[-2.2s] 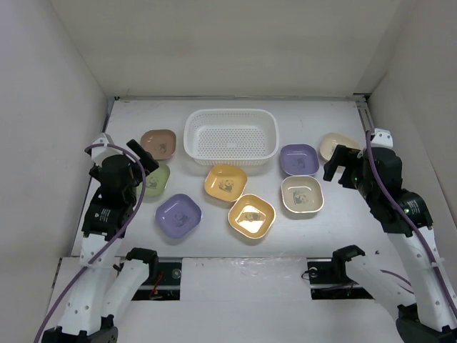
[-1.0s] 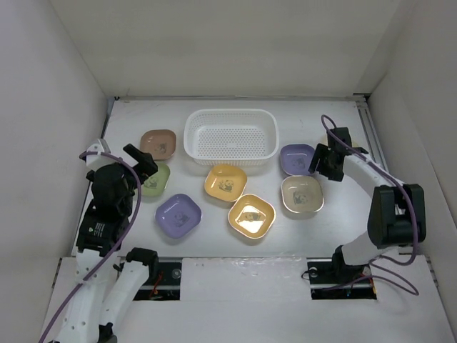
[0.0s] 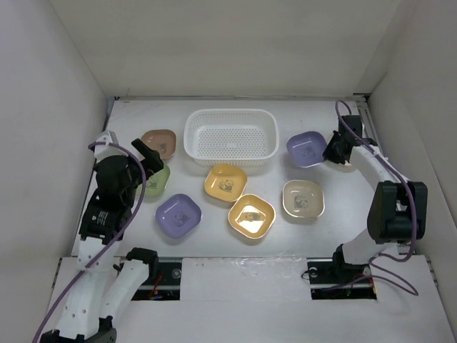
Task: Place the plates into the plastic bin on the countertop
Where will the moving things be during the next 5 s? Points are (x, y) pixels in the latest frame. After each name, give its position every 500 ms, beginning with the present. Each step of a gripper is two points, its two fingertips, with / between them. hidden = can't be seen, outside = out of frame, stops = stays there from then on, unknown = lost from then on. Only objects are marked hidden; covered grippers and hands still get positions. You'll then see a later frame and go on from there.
purple square plate: (307, 149) (304, 118) (269, 118) (253, 115) (244, 114) (240, 110) (234, 122) (235, 135) stops
robot's left gripper: (132, 166)/(157, 151) (170, 116)/(192, 106) (216, 115)/(240, 107) (218, 116)/(232, 110) (223, 118)/(224, 118) (220, 103)/(221, 103) (216, 116)/(217, 116) (219, 130)/(222, 130) (209, 123)/(231, 120) (121, 95)/(141, 79) (122, 145)/(139, 128)
robot's right gripper: (327, 157)/(327, 157) (326, 127)/(326, 127) (292, 125)/(292, 125) (271, 123)/(271, 123) (265, 126)/(265, 126) (257, 126)/(280, 137) (287, 133)/(311, 144) (303, 140)/(327, 150) (307, 144)/(332, 153) (289, 155)/(313, 156) (281, 162)/(303, 159)

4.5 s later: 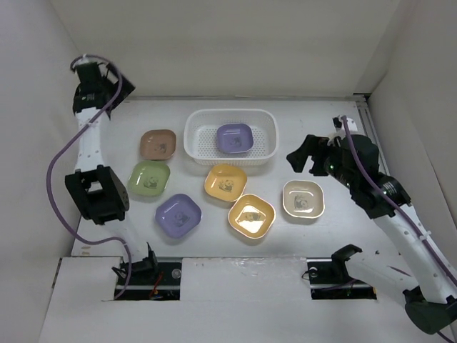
brown square plate: (158, 144) (158, 144) (157, 144) (155, 131) (195, 86) (229, 103) (239, 124) (236, 134) (235, 138) stops
robot's left gripper: (116, 102)/(135, 85) (122, 146)/(140, 130) (135, 153)/(145, 144) (140, 139)/(140, 138) (160, 81)/(161, 80) (229, 121)/(229, 121) (222, 129)/(223, 129) (210, 133)/(226, 126) (214, 117)/(237, 111) (213, 109)/(238, 103) (209, 109)/(234, 104)
robot's right gripper: (288, 155)/(312, 156) (281, 162)/(302, 159) (279, 164)/(300, 159) (281, 164)/(302, 160) (286, 161)/(308, 159) (308, 153)/(333, 159) (325, 156)/(348, 168) (328, 152)/(351, 164) (351, 148)/(372, 163) (352, 144)/(371, 158) (351, 157)/(365, 168)

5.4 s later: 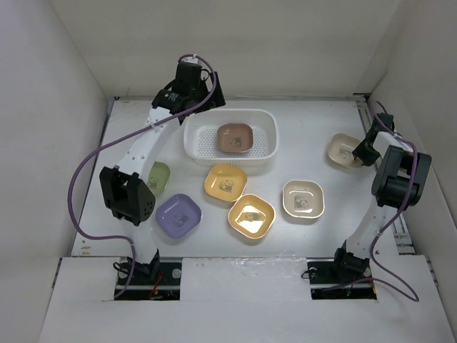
cream square plate: (346, 151) (335, 136) (276, 96) (240, 116) (233, 133) stops
green square plate: (149, 178) (149, 178) (149, 178) (149, 178) (149, 178) (149, 178) (149, 178) (149, 178) (150, 167) (153, 128) (200, 106)
robot's left gripper: (198, 107)/(223, 101) (166, 121)/(190, 110) (135, 134)/(158, 120) (119, 152)/(139, 135) (114, 151)/(135, 133) (115, 153)/(136, 135) (120, 172)/(140, 154) (126, 184)/(144, 170) (132, 178)/(133, 177) (129, 145)/(130, 145) (189, 109)/(190, 108)
robot's right gripper: (357, 159)/(364, 165) (350, 147)/(350, 147) (294, 104)/(294, 104) (251, 127)/(251, 127) (250, 136)/(252, 137) (239, 131)/(261, 136) (265, 140)/(291, 140) (276, 160)/(300, 154) (278, 161)/(301, 154) (290, 153)/(316, 149) (299, 147)/(324, 146)

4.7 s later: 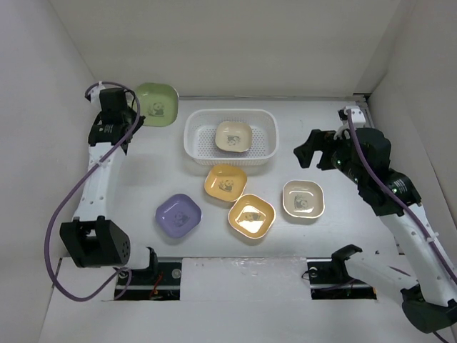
green square plate: (156, 104) (234, 106) (238, 116) (239, 128) (235, 134) stops
beige square plate: (303, 199) (303, 199) (303, 199) (303, 199) (303, 199) (303, 199) (305, 196) (313, 178) (268, 137) (239, 127) (234, 133)
robot's left gripper: (138, 120)/(138, 119) (214, 120)/(215, 119) (221, 129)/(221, 129) (224, 136)/(227, 132) (217, 143)/(232, 126) (185, 114)/(207, 96) (170, 136)/(196, 123) (157, 142)/(181, 128) (151, 167)/(172, 150) (139, 184)/(158, 165) (141, 187)/(160, 167)
robot's right gripper: (295, 149)/(320, 147) (302, 146)/(327, 146) (305, 147)/(330, 147) (311, 151)/(337, 152) (314, 159)/(339, 162) (310, 181)/(333, 190) (311, 201)/(322, 209) (326, 194)/(326, 194) (290, 131)/(290, 131) (252, 137)/(252, 137) (234, 133)/(253, 139)

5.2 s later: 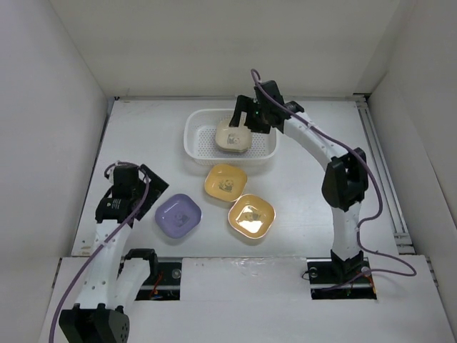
purple square plate: (179, 216) (179, 216) (179, 215) (178, 209) (178, 204) (170, 190) (157, 124) (218, 96) (239, 123) (234, 133) (234, 134)
robot's left gripper: (148, 206)/(166, 185) (151, 224)/(167, 202) (153, 224)/(163, 207) (154, 213)/(156, 210) (154, 212)/(159, 205) (154, 204)/(154, 203) (140, 133)/(141, 132) (200, 93)/(201, 93) (222, 115)/(223, 115) (208, 112)/(226, 115) (180, 91)/(207, 85)
robot's right gripper: (230, 126)/(251, 130) (240, 121)/(260, 123) (250, 115)/(268, 118) (253, 112)/(270, 115) (254, 112)/(271, 115) (255, 112)/(272, 115) (268, 110)/(286, 114) (294, 111)/(313, 116) (293, 131)/(313, 134) (283, 148)/(304, 149) (261, 194)/(283, 193)

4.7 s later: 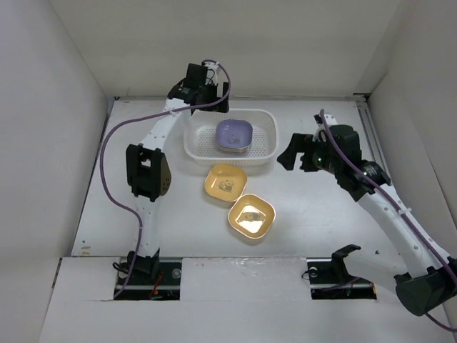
yellow square plate: (251, 217) (251, 217) (249, 222) (251, 199) (236, 134) (235, 118) (238, 125) (234, 132) stops
yellow square plate: (226, 183) (226, 183) (223, 183) (221, 184) (221, 184) (221, 184) (221, 184) (221, 184) (224, 184) (245, 187) (250, 152)
robot's left gripper: (206, 106)/(228, 108) (163, 107)/(190, 97) (158, 124)/(185, 113) (159, 127)/(186, 117) (177, 164)/(202, 157) (182, 170)/(205, 162) (183, 170)/(206, 163) (196, 174)/(219, 169) (196, 179)/(213, 177) (211, 186)/(212, 186) (234, 157)/(235, 157)
robot's right gripper: (277, 158)/(299, 158) (260, 203)/(283, 204) (268, 218)/(270, 218) (279, 214)/(279, 214) (257, 117)/(257, 117) (257, 115)/(257, 115) (252, 112)/(259, 111) (247, 112)/(268, 110) (241, 111)/(262, 103) (259, 106)/(282, 97) (277, 95)/(302, 88)

